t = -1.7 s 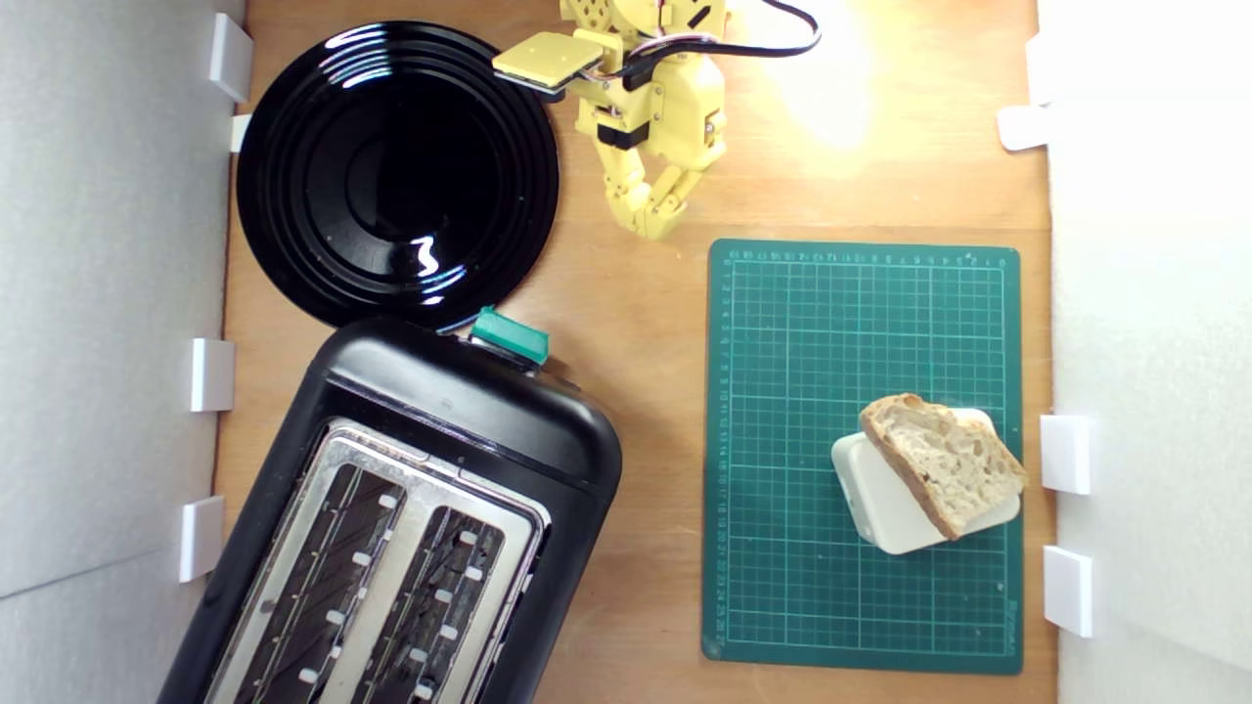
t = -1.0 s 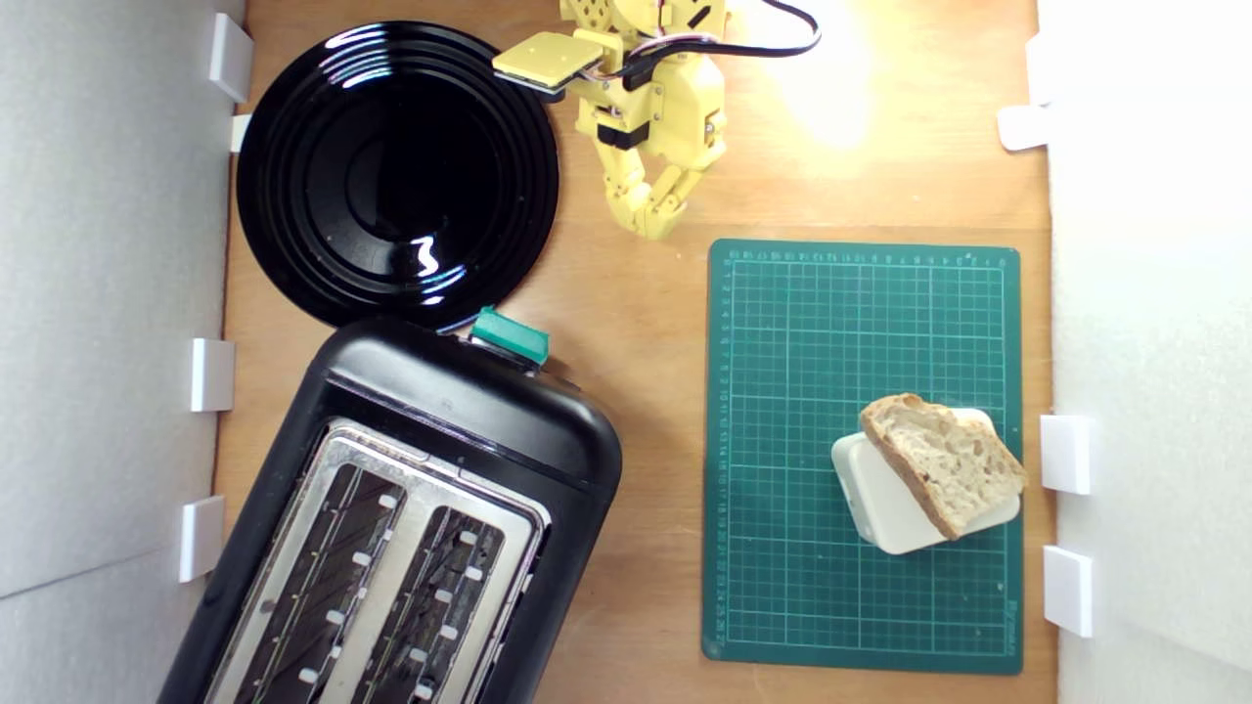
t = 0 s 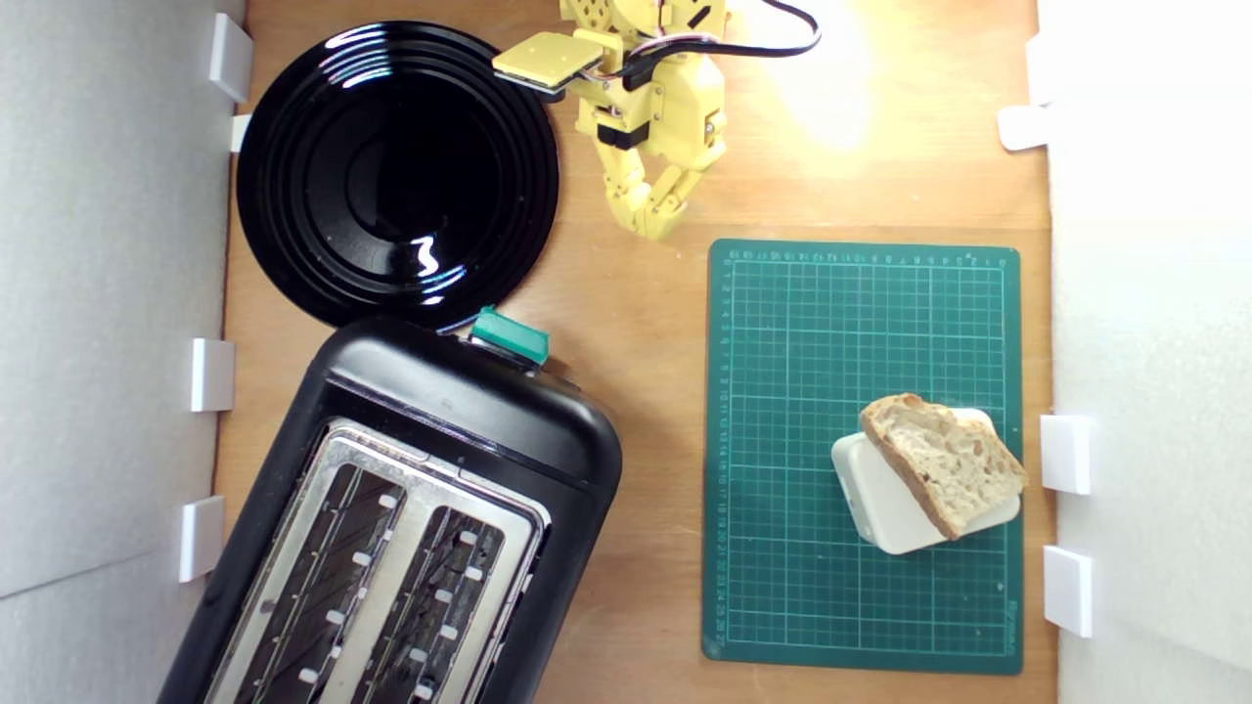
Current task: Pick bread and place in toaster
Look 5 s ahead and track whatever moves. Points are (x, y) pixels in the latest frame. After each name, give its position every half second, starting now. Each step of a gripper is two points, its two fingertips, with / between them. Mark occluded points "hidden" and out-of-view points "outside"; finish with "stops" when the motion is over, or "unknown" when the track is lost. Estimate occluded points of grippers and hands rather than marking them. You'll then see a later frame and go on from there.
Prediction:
robot's right gripper: (646, 218)/(643, 216) (646, 218)/(643, 216) (644, 218)/(642, 216) (661, 260)/(659, 258) (691, 301)/(688, 300) (749, 316)/(745, 315) (820, 316)/(811, 315) (844, 325)/(825, 325) (847, 340)/(820, 342) (868, 376)/(840, 379) (886, 380)/(851, 384)

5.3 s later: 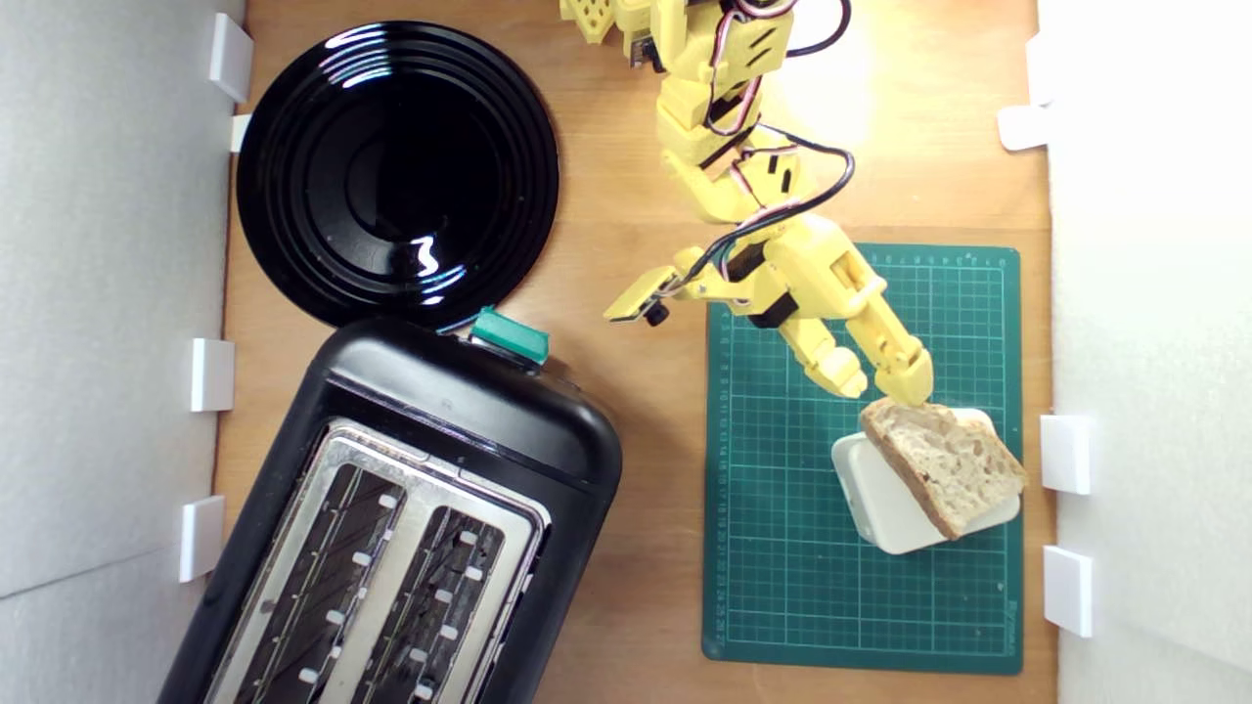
slice of bread: (945, 462) (945, 462) (945, 462) (945, 462) (951, 460) (955, 460) (947, 465) (972, 542) (1002, 462) (891, 358) (654, 340)
robot's right gripper: (901, 370)/(862, 377) (904, 381)/(863, 388) (909, 392)/(867, 401) (908, 400)/(871, 409) (907, 400)/(873, 408) (894, 393)/(874, 399) (889, 398)/(872, 401) (910, 483)/(888, 483) (901, 392)/(859, 416) (798, 240)/(728, 281) (659, 278)/(583, 277)

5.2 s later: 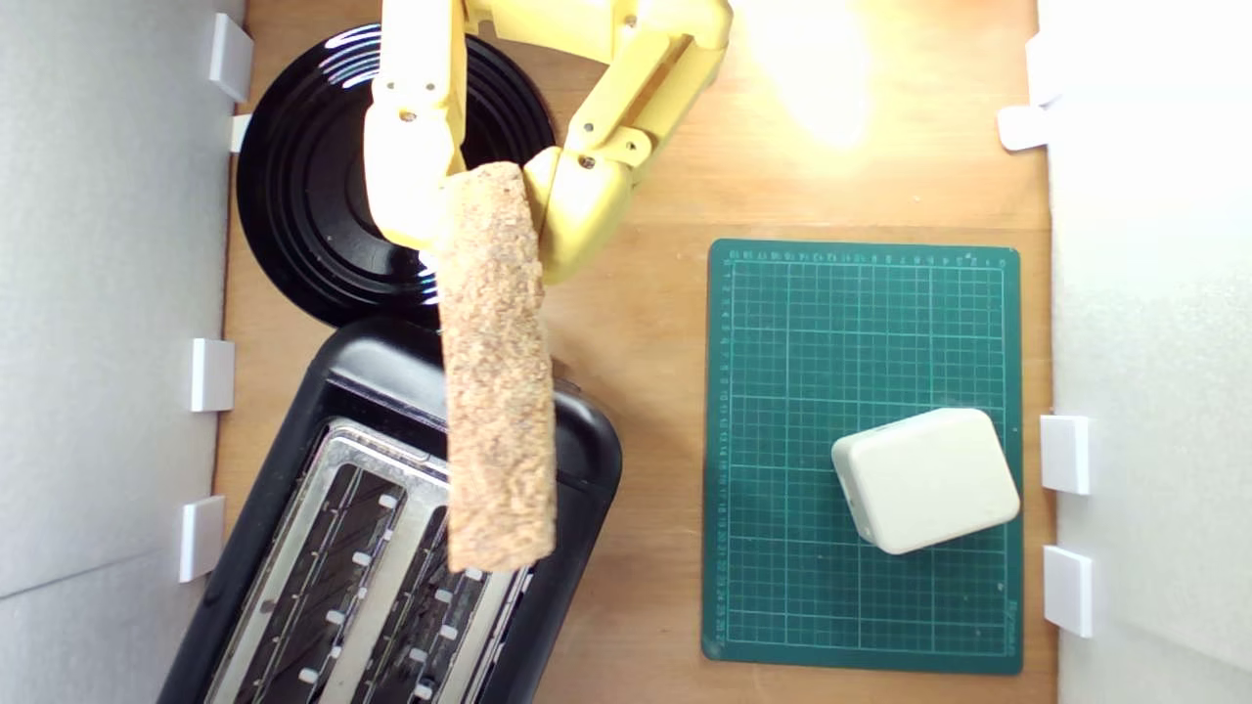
slice of bread: (495, 368) (358, 354) (259, 365) (255, 404) (302, 427) (323, 430) (329, 415) (335, 400) (333, 417) (329, 439) (334, 455)
robot's right gripper: (518, 303)/(450, 288) (361, 286)/(318, 255) (283, 322)/(239, 286) (273, 379)/(239, 343) (312, 400)/(276, 366) (331, 408)/(294, 375) (344, 389)/(307, 356) (344, 349)/(309, 314) (328, 349)/(292, 313) (335, 395)/(300, 360) (340, 417)/(305, 383)

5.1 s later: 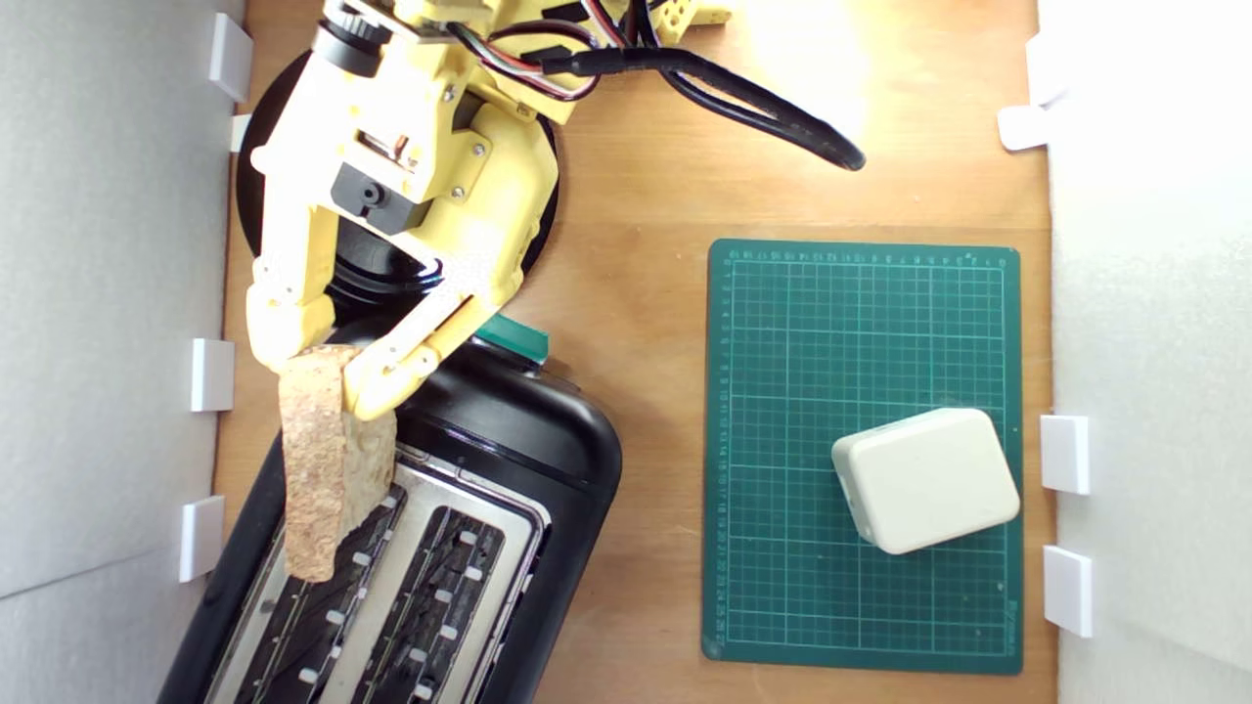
slice of bread: (335, 458) (307, 454) (313, 479) (322, 534) (329, 568) (335, 569) (342, 557) stops
robot's right gripper: (338, 421)/(303, 387) (311, 419)/(278, 383) (317, 444)/(285, 410) (342, 492)/(312, 462) (360, 518)/(333, 490) (369, 539)/(317, 483) (387, 557)/(323, 486) (373, 525)/(265, 424) (566, 243)/(533, 244) (696, 280)/(669, 267) (710, 261)/(684, 250)

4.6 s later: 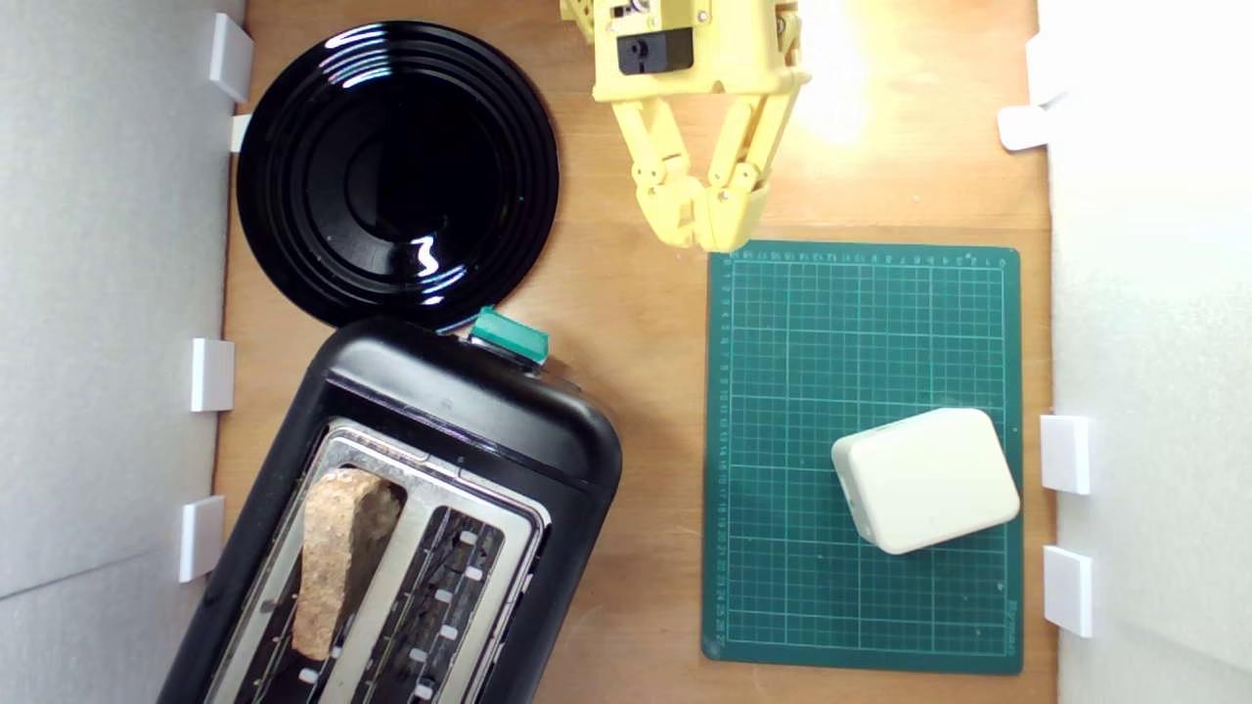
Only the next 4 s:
robot's right gripper: (715, 272)/(687, 260) (706, 257)/(682, 248) (689, 246)/(679, 242) (682, 237)/(675, 234) stops

